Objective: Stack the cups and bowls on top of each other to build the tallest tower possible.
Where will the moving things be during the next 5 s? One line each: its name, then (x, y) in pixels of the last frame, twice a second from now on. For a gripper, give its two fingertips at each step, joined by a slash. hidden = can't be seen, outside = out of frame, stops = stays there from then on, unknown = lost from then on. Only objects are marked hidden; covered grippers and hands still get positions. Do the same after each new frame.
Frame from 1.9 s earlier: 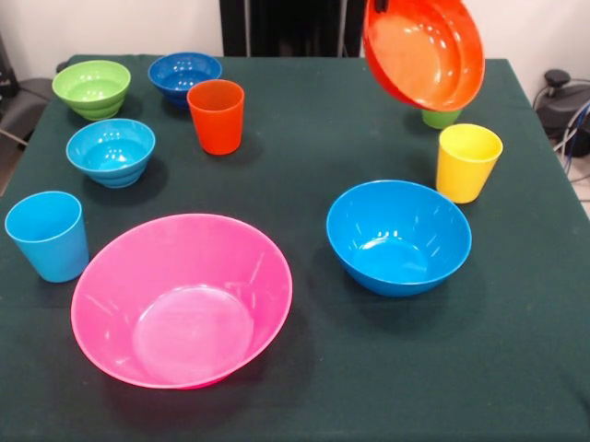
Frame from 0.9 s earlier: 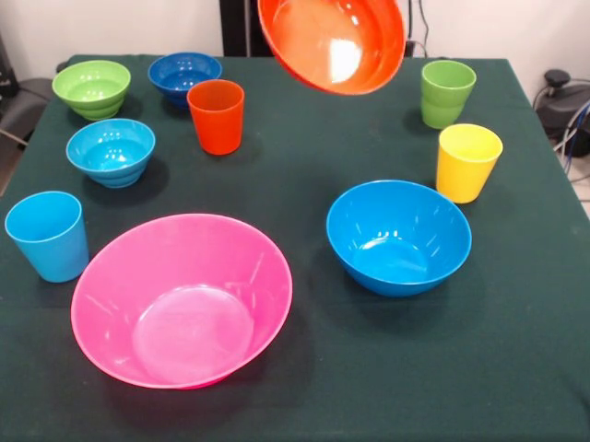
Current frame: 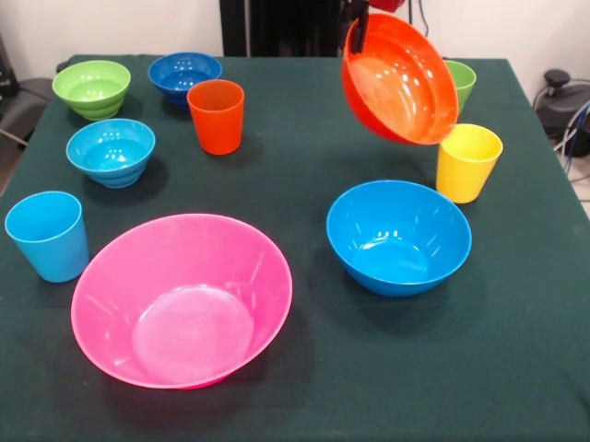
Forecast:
large orange bowl: (400, 79) (392, 75) (385, 76) (377, 94) (386, 128) (391, 146) (385, 157) (386, 185) (402, 207) (425, 217) (430, 219)
gripper: (352, 52)/(352, 52) (340, 47)/(340, 47) (338, 44)/(338, 44) (326, 64)/(326, 64) (334, 97)/(334, 97) (340, 115)/(340, 115) (330, 116)/(330, 116) (323, 140)/(323, 140) (339, 172)/(339, 172) (371, 181)/(371, 181) (369, 181)/(369, 181)

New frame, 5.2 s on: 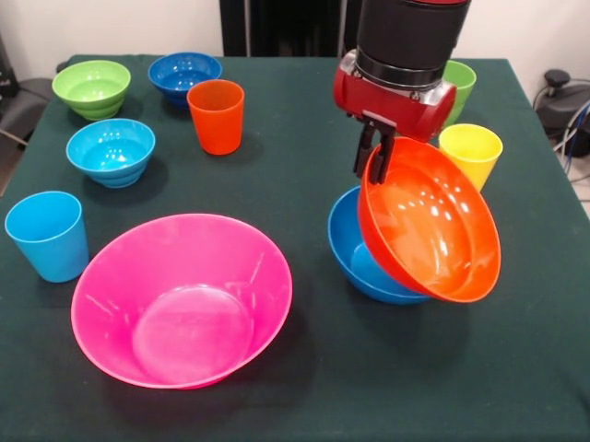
large orange bowl: (429, 220) (418, 221) (408, 225) (395, 245) (388, 261) (391, 262) (416, 243) (456, 216) (480, 211) (485, 217) (478, 224)
large blue bowl: (401, 243) (402, 243) (404, 244) (411, 247) (415, 251) (417, 252) (419, 247) (407, 251) (401, 255) stops
gripper: (368, 181)/(368, 181) (359, 182)/(359, 182) (347, 190)/(347, 190) (334, 206)/(334, 206) (330, 219)/(330, 219) (333, 218)/(333, 218) (356, 202)/(356, 202) (398, 174)/(398, 174) (423, 172)/(423, 172) (426, 176)/(426, 176) (416, 186)/(416, 186)

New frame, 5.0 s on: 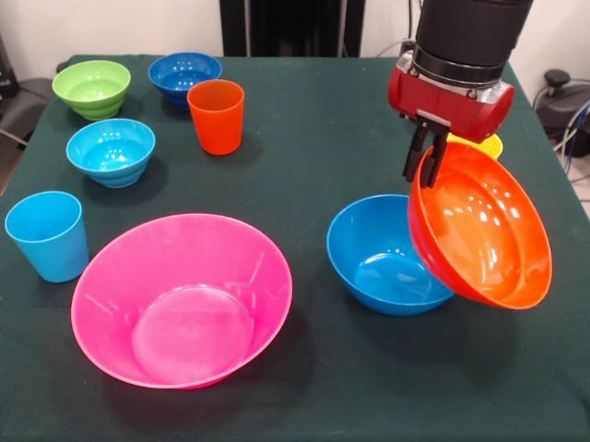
large orange bowl: (479, 225) (463, 220) (443, 215) (447, 207) (458, 182) (446, 188) (439, 182) (434, 171) (433, 173) (418, 181) (400, 181)
large blue bowl: (401, 255) (393, 252) (377, 245) stops
gripper: (417, 185)/(417, 185) (400, 181)/(400, 181) (384, 176)/(384, 176) (389, 161)/(389, 161) (393, 141)/(393, 141) (382, 149)/(382, 149) (378, 137)/(378, 137) (377, 130)/(377, 130) (375, 138)/(375, 138) (356, 142)/(356, 142) (343, 142)/(343, 142)

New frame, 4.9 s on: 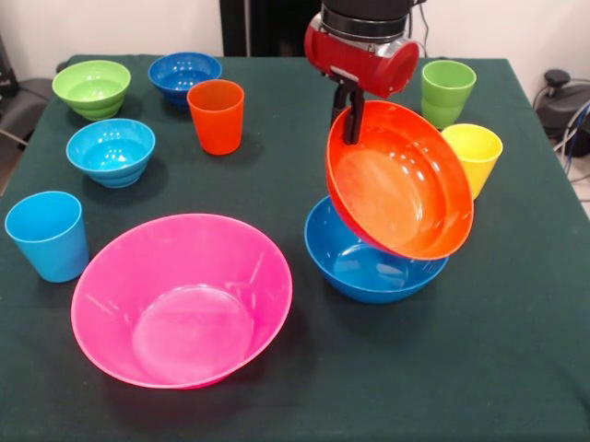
large orange bowl: (399, 180) (402, 182) (405, 184) (407, 184) (411, 185) (415, 187) (416, 188) (416, 188) (413, 191) (377, 212) (378, 213)
gripper: (343, 142)/(343, 142) (345, 145)/(345, 145) (347, 146)/(347, 146) (349, 147)/(349, 147) (354, 148)/(354, 148) (357, 151)/(357, 151) (357, 151)/(357, 151) (357, 151)/(357, 151) (356, 152)/(355, 151) (366, 158)/(336, 144) (368, 158)/(338, 143)

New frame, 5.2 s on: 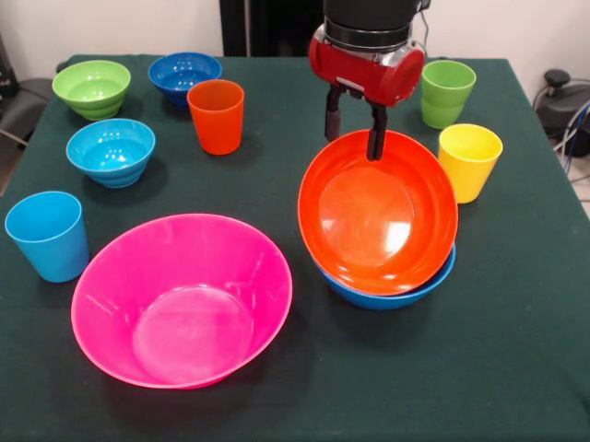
gripper: (368, 158)/(338, 143) (367, 155)/(337, 140) (379, 86)/(346, 73) (329, 54)/(299, 43) (256, 124)/(229, 112) (277, 146)/(250, 136) (310, 146)/(282, 137) (307, 111)/(280, 105) (311, 81)/(284, 77) (287, 81)/(259, 79) (244, 98)/(219, 96)

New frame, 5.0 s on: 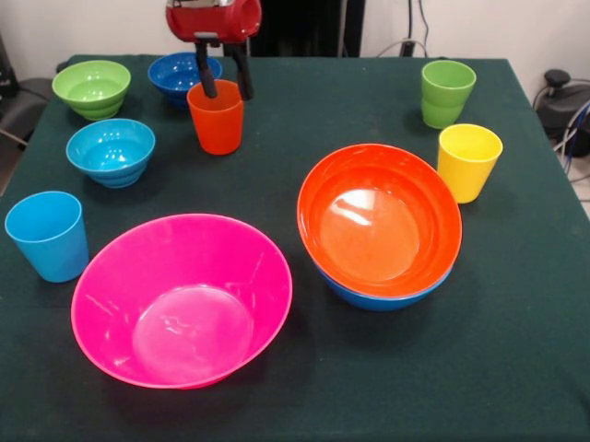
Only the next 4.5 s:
gripper: (245, 97)/(219, 95) (254, 101)/(226, 100) (248, 98)/(220, 97) (247, 100)/(219, 99) (233, 99)/(206, 98) (238, 90)/(210, 89) (234, 93)/(206, 91) (247, 103)/(218, 99) (243, 160)/(215, 154) (196, 194)/(167, 186)

